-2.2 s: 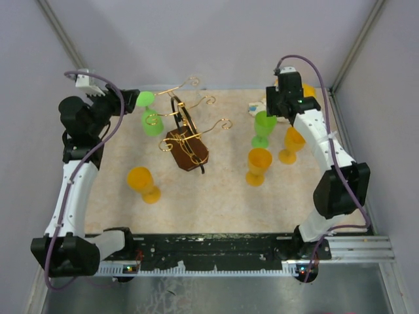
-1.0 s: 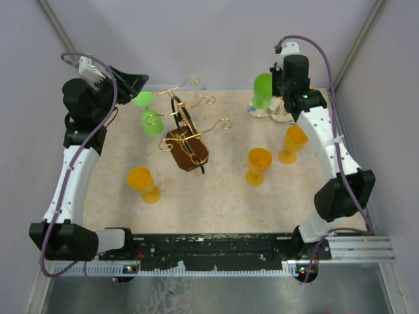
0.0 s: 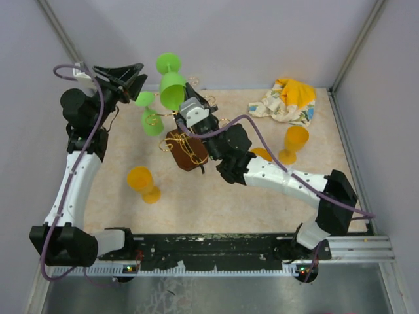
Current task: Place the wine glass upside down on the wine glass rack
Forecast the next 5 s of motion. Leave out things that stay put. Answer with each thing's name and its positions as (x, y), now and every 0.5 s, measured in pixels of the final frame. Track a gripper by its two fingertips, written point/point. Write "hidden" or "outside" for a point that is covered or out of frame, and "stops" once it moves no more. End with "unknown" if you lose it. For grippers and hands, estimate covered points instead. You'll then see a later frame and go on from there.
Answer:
green plastic wine glass: (172, 83) (159, 86) (154, 88) (154, 89) (154, 89) (154, 93) (155, 93) (155, 95) (155, 95) (154, 97) (156, 90)
robot's left gripper: (145, 74)/(141, 64) (149, 80)/(145, 70) (149, 81)/(146, 72) (152, 85)/(149, 74) (153, 85)/(149, 75) (154, 86)/(151, 77) (152, 80)/(152, 79) (154, 82)/(151, 76) (156, 81)/(153, 76) (157, 81)/(154, 76) (155, 68)/(155, 68)
robot's right gripper: (185, 83)/(185, 83) (167, 88)/(168, 88) (163, 88)/(164, 87) (164, 87)/(164, 87) (163, 90)/(164, 90) (163, 95)/(164, 94) (167, 93)/(167, 93) (167, 93)/(167, 93) (166, 94)/(167, 94) (166, 97)/(166, 97) (171, 98)/(175, 95)

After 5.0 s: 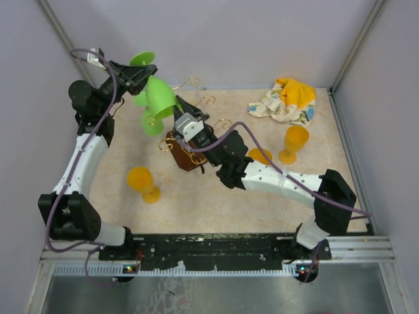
green plastic wine glass: (156, 90) (135, 103) (127, 118) (127, 135) (131, 137) (142, 141) (154, 142) (161, 136) (162, 132) (160, 129) (155, 128)
robot's left gripper: (155, 67)/(155, 67) (133, 76)/(133, 76) (123, 99)/(123, 99) (127, 115)/(127, 115) (131, 119)/(131, 119) (140, 126)/(140, 126) (157, 130)/(157, 130) (164, 124)/(164, 124) (161, 119)/(163, 120) (155, 115)/(158, 116) (149, 116)/(153, 117)
robot's right gripper: (172, 99)/(176, 95) (189, 97)/(207, 84) (187, 101)/(207, 87) (189, 105)/(208, 90) (193, 107)/(213, 93) (196, 108)/(216, 94) (196, 109)/(217, 94) stops

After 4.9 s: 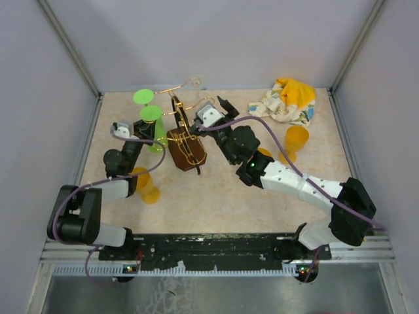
robot's left gripper: (150, 115)/(154, 117) (142, 117)/(148, 118) (143, 120)/(148, 122) (142, 124)/(148, 126) (131, 109)/(137, 111) (140, 89)/(146, 91) (136, 107)/(144, 108) (134, 146)/(140, 146) (138, 177)/(145, 176) (142, 184)/(149, 182) (147, 181)/(154, 180)
robot's right gripper: (197, 111)/(217, 96) (197, 111)/(217, 96) (197, 112)/(217, 97) (194, 112)/(212, 97) (202, 98)/(223, 86) (228, 101)/(249, 93) (232, 118)/(254, 110) (232, 114)/(255, 106) (234, 111)/(258, 103) stops

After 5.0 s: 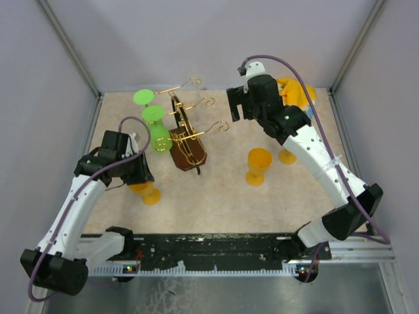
orange plastic wine glass: (143, 186) (140, 185) (126, 138) (111, 91) (126, 50) (154, 47) (163, 51) (172, 55) (176, 58) (180, 60) (185, 61)
robot's left gripper: (147, 181)/(154, 180) (147, 177)/(147, 177) (127, 140)/(127, 140) (111, 98)/(111, 98) (133, 52)/(133, 52) (158, 61)/(158, 61) (156, 74)/(156, 74) (163, 77)/(163, 77) (166, 81)/(166, 81) (171, 82)/(171, 82) (176, 84)/(176, 84)
robot's right gripper: (235, 107)/(259, 100) (235, 107)/(259, 100) (235, 108)/(259, 101) (230, 110)/(254, 102) (217, 93)/(241, 86) (198, 73)/(213, 64) (201, 64)/(204, 57) (197, 58)/(199, 50) (194, 53)/(196, 44) (194, 50)/(196, 43) (194, 41)/(195, 38)

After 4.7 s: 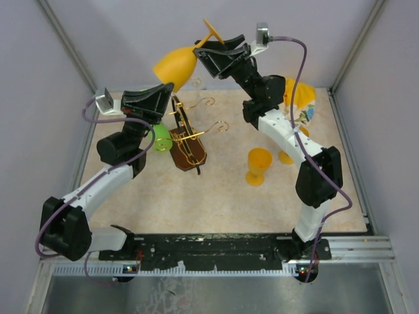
orange plastic wine glass: (182, 61) (186, 60) (189, 57) (192, 57) (214, 56) (230, 68) (236, 89) (239, 109) (228, 112) (220, 114) (214, 117)
robot's left gripper: (173, 83)/(173, 83) (177, 85)/(177, 85) (187, 87)/(187, 87) (191, 87)/(191, 87) (193, 94)/(196, 99) (200, 99)/(205, 104) (180, 70)/(191, 76) (172, 79)/(185, 85) (174, 82)/(187, 88) stops
robot's right gripper: (195, 48)/(196, 41) (195, 38)/(195, 37) (193, 37)/(194, 35) (192, 35)/(193, 34) (210, 36)/(212, 35) (233, 42)/(234, 42) (254, 72)/(255, 72) (237, 95)/(239, 94) (222, 105)/(223, 104) (214, 106)/(215, 104) (205, 109)/(206, 107)

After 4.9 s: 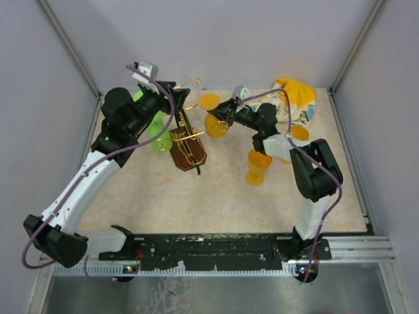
orange plastic wine glass: (294, 143) (294, 143) (294, 143) (294, 143) (294, 143) (294, 143) (294, 142) (295, 141) (295, 140) (279, 106) (245, 77)
robot's left gripper: (175, 83)/(188, 88) (176, 83)/(188, 89) (175, 83)/(188, 88) (175, 83)/(188, 88) (176, 83)/(188, 88) (176, 84)/(189, 90) (178, 87)/(191, 92) (179, 89)/(191, 95) (178, 91)/(191, 96) (185, 79)/(194, 76) (176, 80)/(175, 69)
robot's right gripper: (207, 109)/(208, 107) (202, 108)/(203, 106) (209, 104)/(210, 103) (211, 108)/(212, 106) (210, 110)/(216, 104) (228, 111)/(241, 101) (270, 115)/(287, 113) (280, 135)/(293, 134) (286, 139)/(286, 139) (271, 90)/(271, 90) (229, 82)/(229, 82)

